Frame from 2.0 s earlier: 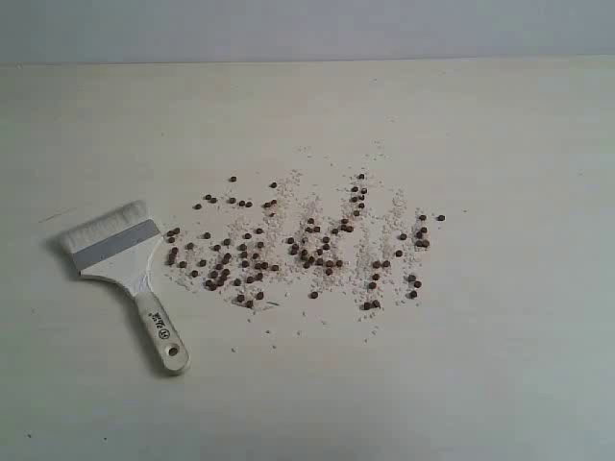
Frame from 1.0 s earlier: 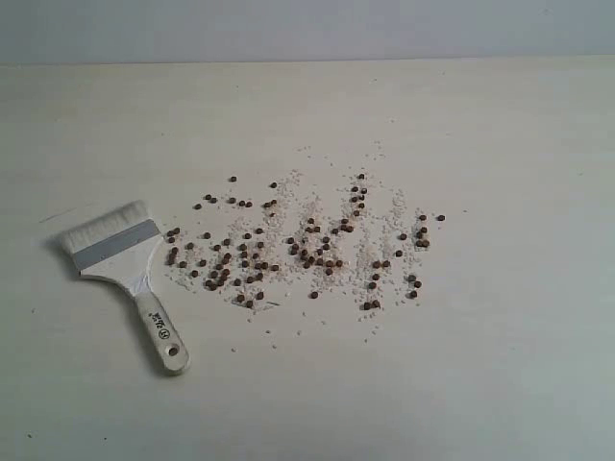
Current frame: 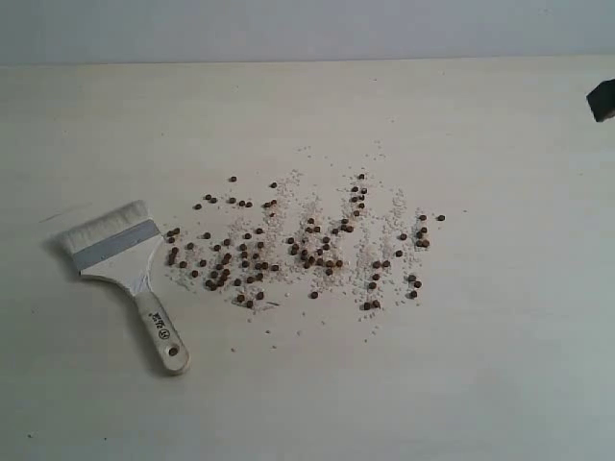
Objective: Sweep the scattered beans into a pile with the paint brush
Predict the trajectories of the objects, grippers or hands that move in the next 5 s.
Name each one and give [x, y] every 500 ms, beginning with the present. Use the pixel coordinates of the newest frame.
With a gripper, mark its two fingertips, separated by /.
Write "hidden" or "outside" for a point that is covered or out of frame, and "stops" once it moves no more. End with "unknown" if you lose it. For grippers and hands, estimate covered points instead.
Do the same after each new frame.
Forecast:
right gripper: [588, 97]/[598, 119] [381, 8]/[384, 27] [213, 130]/[231, 117] [204, 242]/[229, 221] [164, 243]/[193, 224] [124, 243]/[157, 226] [98, 247]/[135, 230] [121, 267]/[160, 241] [125, 293]/[167, 267] [124, 312]/[165, 283] [121, 312]/[165, 281]

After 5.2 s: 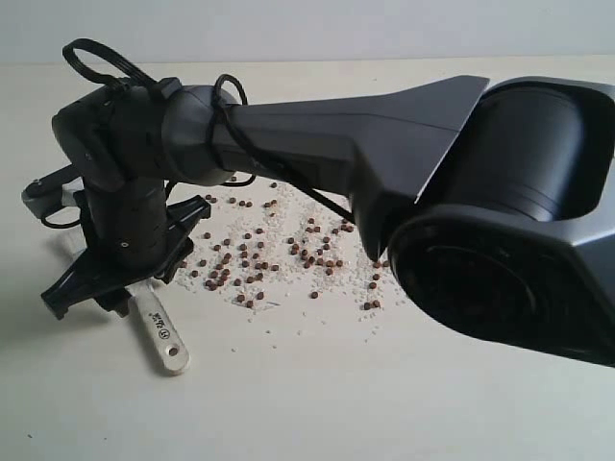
white paint brush: [127, 273] [127, 273] [127, 273] [127, 272] [128, 271] [131, 269] [128, 257] [122, 238] [121, 232] [123, 236] [124, 239]
right gripper: [120, 312]/[165, 280] [120, 314]/[164, 282] [124, 316]/[166, 285] [130, 311]/[165, 282] [132, 309]/[162, 281] [137, 308]/[163, 285] [138, 287]/[160, 267] [134, 252]/[154, 231] [135, 243]/[154, 221] [139, 251]/[157, 229] [143, 259]/[160, 237]

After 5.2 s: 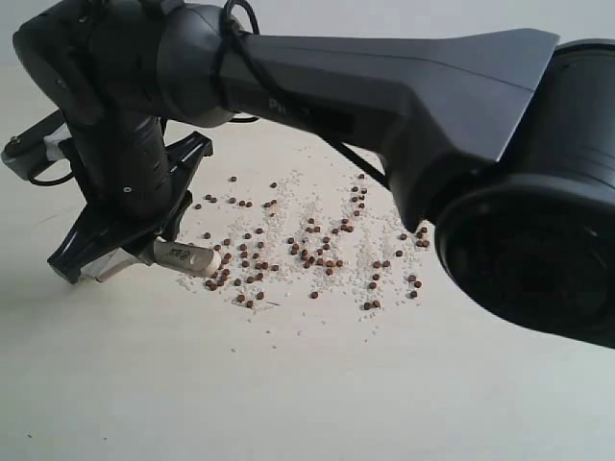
white paint brush: [125, 240] [123, 241] [121, 243] [125, 255] [130, 268] [128, 276] [127, 276] [125, 276] [118, 262] [93, 178] [174, 172]
right gripper: [145, 262]/[161, 240] [143, 266]/[160, 243] [141, 269]/[158, 245] [147, 283]/[163, 261] [157, 300]/[173, 279] [157, 304]/[172, 285] [157, 305]/[172, 285] [158, 306]/[173, 285] [156, 293]/[171, 271] [130, 219]/[149, 195] [216, 209]/[234, 184]

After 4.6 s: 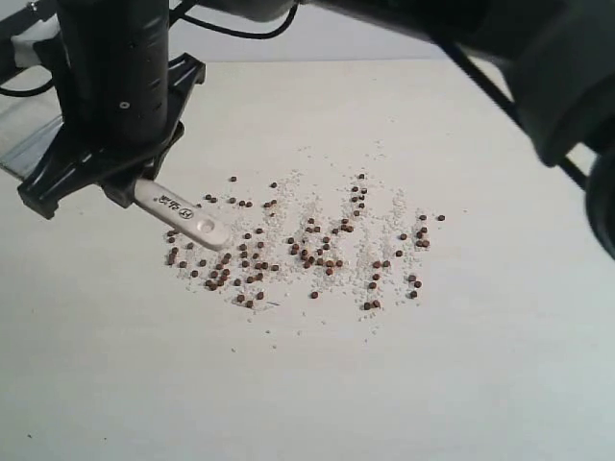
white paint brush: [88, 161] [196, 175] [223, 183] [263, 157] [283, 142] [291, 133] [298, 124] [296, 120] [291, 119] [279, 119] [278, 120]
right gripper: [125, 205]/[144, 180] [239, 210]/[257, 185] [266, 217]/[282, 191] [301, 189]/[317, 164] [319, 172]/[334, 150] [324, 163]/[340, 144] [330, 155]/[346, 138] [328, 152]/[344, 134] [316, 153]/[333, 137] [295, 154]/[314, 139] [296, 154]/[315, 139]
left gripper: outside outside outside outside outside outside outside [163, 82]/[152, 134] [204, 72]/[190, 120] [229, 76]/[213, 120] [241, 81]/[227, 119]

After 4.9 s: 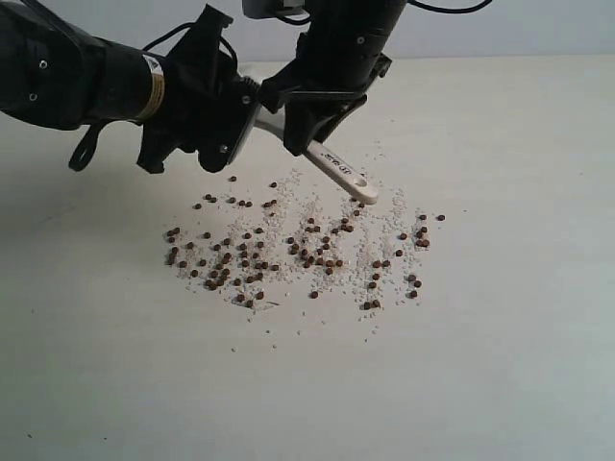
white paint brush: [279, 119] [277, 124] [276, 130] [266, 132] [260, 123] [227, 82] [196, 71] [191, 86] [168, 75] [141, 72] [149, 94]
right gripper: [296, 154]/[315, 139] [294, 156]/[313, 140] [293, 156]/[316, 145] [317, 133]/[347, 116] [331, 119]/[365, 98] outside outside outside outside [473, 44]/[481, 62] [375, 50]/[383, 60]
left gripper: [242, 79]/[227, 120] [238, 91]/[229, 115] [234, 102]/[229, 112] [225, 103]/[220, 113] [215, 106]/[213, 116] [181, 96]/[185, 105] [158, 109]/[165, 117] [176, 137]/[182, 144] [175, 135]/[181, 143] [160, 138]/[164, 146] [163, 158]/[167, 166]

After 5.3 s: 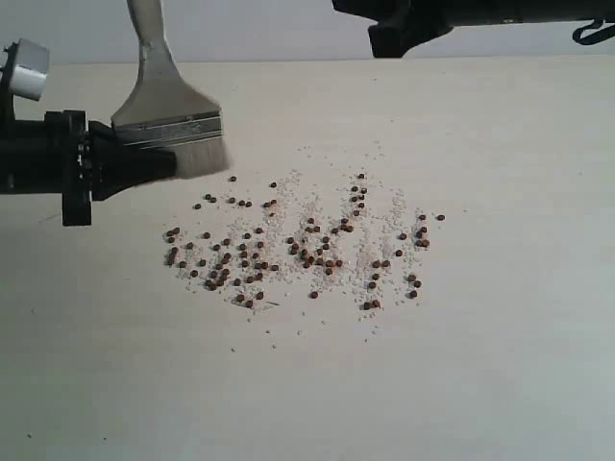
white paint brush: [166, 99] [175, 73] [182, 84] [184, 87] [181, 85] stops
right gripper: [332, 2]/[338, 10] [286, 5]/[291, 19] [236, 2]/[242, 7] [218, 0]/[225, 0] outside outside outside [187, 0]/[195, 0] [163, 0]/[168, 0] [157, 0]/[161, 0] [154, 0]/[157, 0]
left gripper: [173, 158]/[176, 165] [176, 131]/[179, 137] [181, 140]/[184, 146] [183, 143]/[185, 149] stops

